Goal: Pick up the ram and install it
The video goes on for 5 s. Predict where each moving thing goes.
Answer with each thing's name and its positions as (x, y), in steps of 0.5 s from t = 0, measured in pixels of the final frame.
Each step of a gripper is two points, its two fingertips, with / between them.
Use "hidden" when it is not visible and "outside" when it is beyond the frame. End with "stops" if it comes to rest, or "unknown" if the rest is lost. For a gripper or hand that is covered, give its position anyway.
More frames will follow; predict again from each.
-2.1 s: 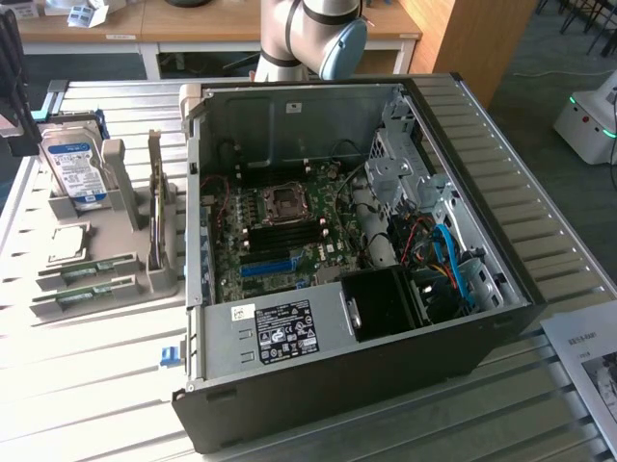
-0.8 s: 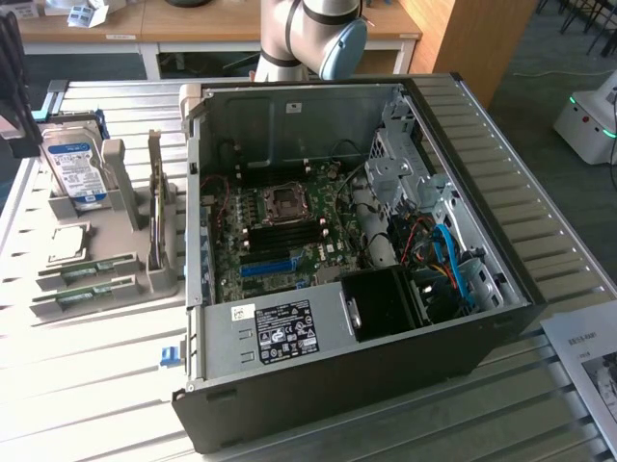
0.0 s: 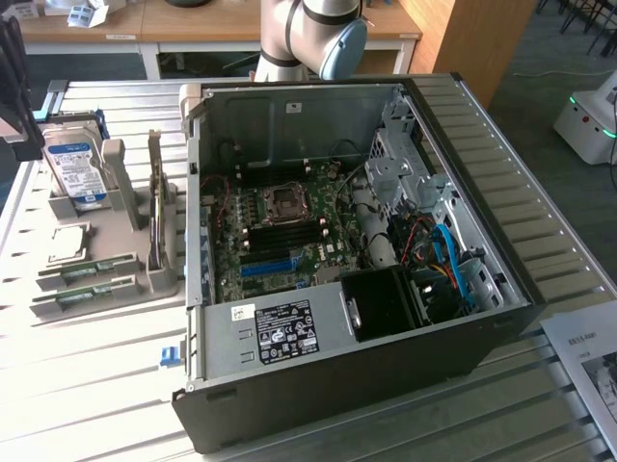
black robot gripper: (30, 159)/(32, 151) (32, 163)/(34, 155) (33, 166)/(36, 158) (34, 164)/(36, 157) (35, 163)/(38, 156) (35, 163)/(38, 156) (35, 165)/(38, 157) (37, 167)/(39, 159) (38, 169)/(40, 162) (41, 175)/(43, 167) (44, 180)/(46, 173)

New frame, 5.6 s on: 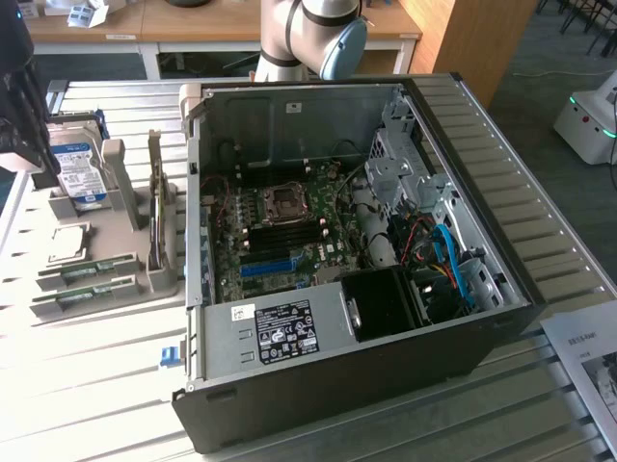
black robot gripper: (47, 186)/(49, 179) (50, 191)/(52, 184) (52, 195)/(54, 188) (54, 199)/(56, 193) (56, 203)/(58, 197) (59, 208)/(61, 201) (61, 212)/(63, 205) (63, 216)/(65, 209) (65, 220)/(67, 213) (67, 223)/(68, 217) (69, 227)/(70, 220)

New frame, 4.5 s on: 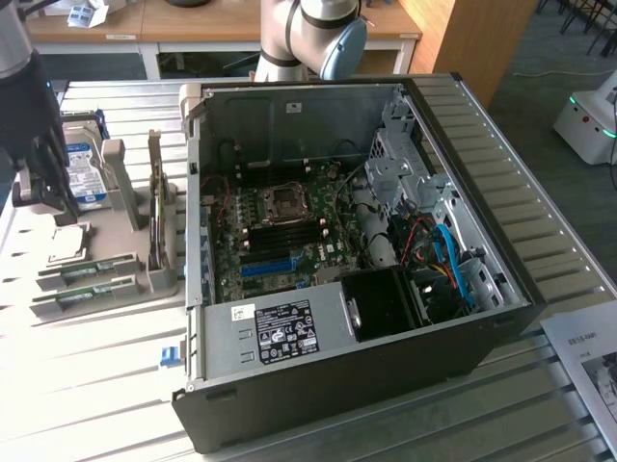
black robot gripper: (67, 223)/(68, 217) (69, 227)/(70, 220) (71, 230)/(72, 223) (73, 234)/(74, 227) (74, 237)/(75, 231) (76, 241)/(77, 234) (77, 244)/(79, 237) (79, 247)/(80, 241) (80, 250)/(82, 244) (81, 252)/(83, 246) (83, 254)/(84, 248)

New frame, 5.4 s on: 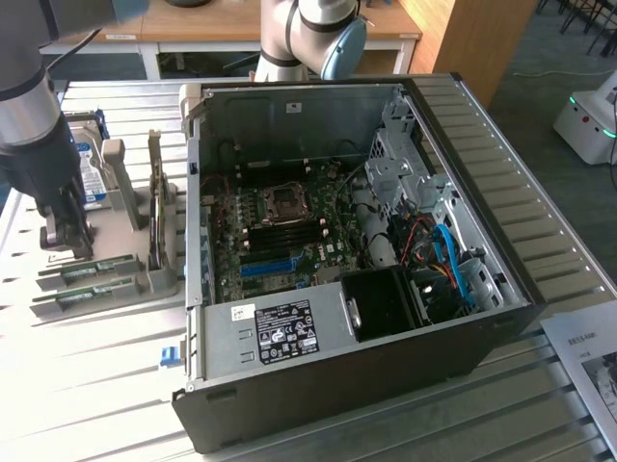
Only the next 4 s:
black robot gripper: (84, 256)/(85, 249) (84, 256)/(85, 249) (84, 258)/(85, 251) (83, 263)/(84, 256) (82, 268)/(83, 261) (81, 272)/(82, 266) (80, 276)/(81, 269) stops

